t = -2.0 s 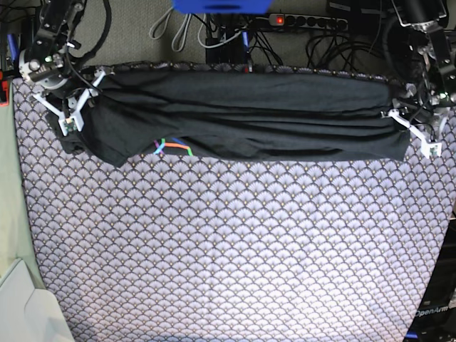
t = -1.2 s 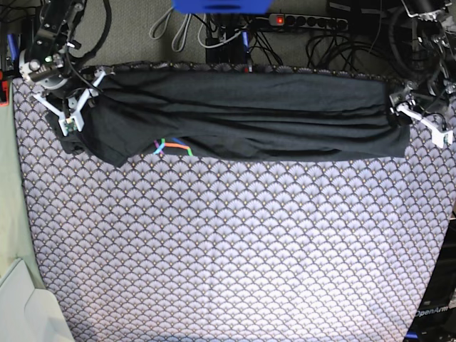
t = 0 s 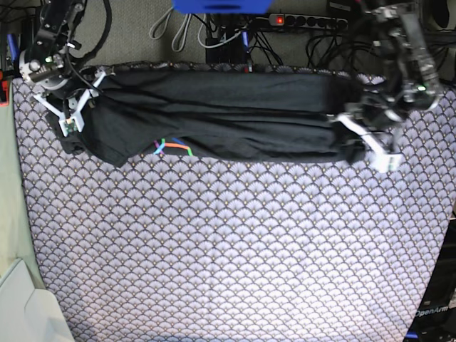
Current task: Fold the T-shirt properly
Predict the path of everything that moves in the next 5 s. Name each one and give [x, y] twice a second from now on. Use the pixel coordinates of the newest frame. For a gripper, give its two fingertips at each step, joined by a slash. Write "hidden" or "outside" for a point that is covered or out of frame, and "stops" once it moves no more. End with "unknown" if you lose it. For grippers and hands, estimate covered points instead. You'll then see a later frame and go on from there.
dark T-shirt with colourful line print: [210, 115] [191, 115] [180, 115] [177, 115] [176, 115] [177, 115] stops
robot's left gripper: [347, 140]/[344, 140] [275, 139]/[272, 140] [228, 139]/[225, 140] [206, 138]/[203, 138] [206, 133]/[192, 135] [241, 147]/[213, 155] [354, 157]/[337, 173] [364, 154]/[348, 171] [364, 154]/[348, 171] [364, 154]/[348, 171] [368, 152]/[353, 169]
robot's right gripper: [95, 100]/[80, 104] [95, 100]/[80, 105] [95, 100]/[80, 105] [95, 100]/[80, 105] [95, 100]/[80, 105] [85, 113]/[70, 118] [68, 118]/[44, 123] [82, 112]/[59, 115] [80, 113]/[58, 116] [80, 110]/[76, 110] [72, 130]/[68, 130]

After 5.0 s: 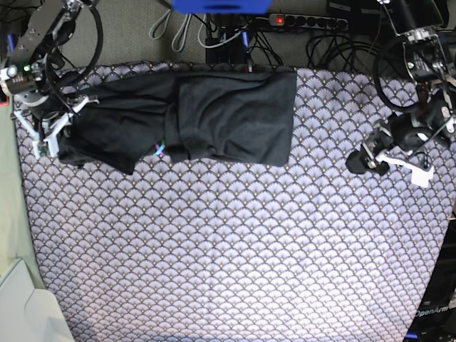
dark T-shirt with colourful line print: [180, 116] [192, 116] [224, 118] [234, 117] [238, 116] [241, 115] stops
robot's left gripper: [368, 152]/[353, 169] [398, 151]/[385, 170] [421, 143]/[409, 163] [439, 136]/[429, 157] [445, 133]/[436, 154] [445, 133]/[436, 154] [443, 132]/[434, 153] [442, 122]/[432, 143] [441, 121]/[432, 142] [441, 121]/[432, 142] [440, 117]/[431, 138]
robot's right gripper: [72, 130]/[68, 130] [105, 116]/[101, 117] [208, 127]/[204, 130] [253, 120]/[249, 123] [273, 105]/[270, 108] [304, 99]/[291, 117] [236, 137]/[233, 139] [280, 121]/[279, 122] [263, 146]/[262, 147] [260, 126]/[259, 127] [312, 125]/[311, 126]

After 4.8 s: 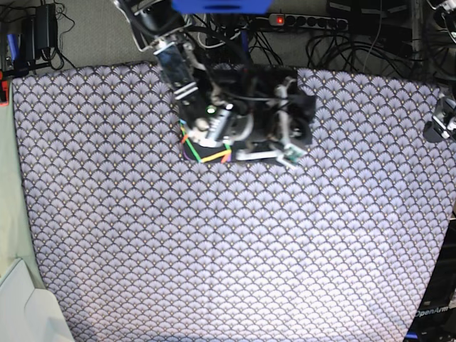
robot's left gripper: [441, 117]/[431, 138] [440, 117]/[431, 138] [441, 118]/[431, 139] [440, 117]/[431, 138] [440, 118]/[431, 139] [442, 121]/[433, 142] [444, 106]/[443, 106] [419, 59]/[418, 59] [373, 19]/[372, 19] [353, 2]/[352, 2] [339, 1]/[338, 1]
robot's right gripper: [294, 128]/[293, 129] [291, 147]/[290, 148] [298, 115]/[298, 116] [296, 132]/[295, 133] [256, 163]/[255, 164] [230, 173]/[229, 174] [144, 120]/[143, 121] [96, 80]/[95, 80] [95, 22]/[94, 23] outside [124, 9]/[123, 9]

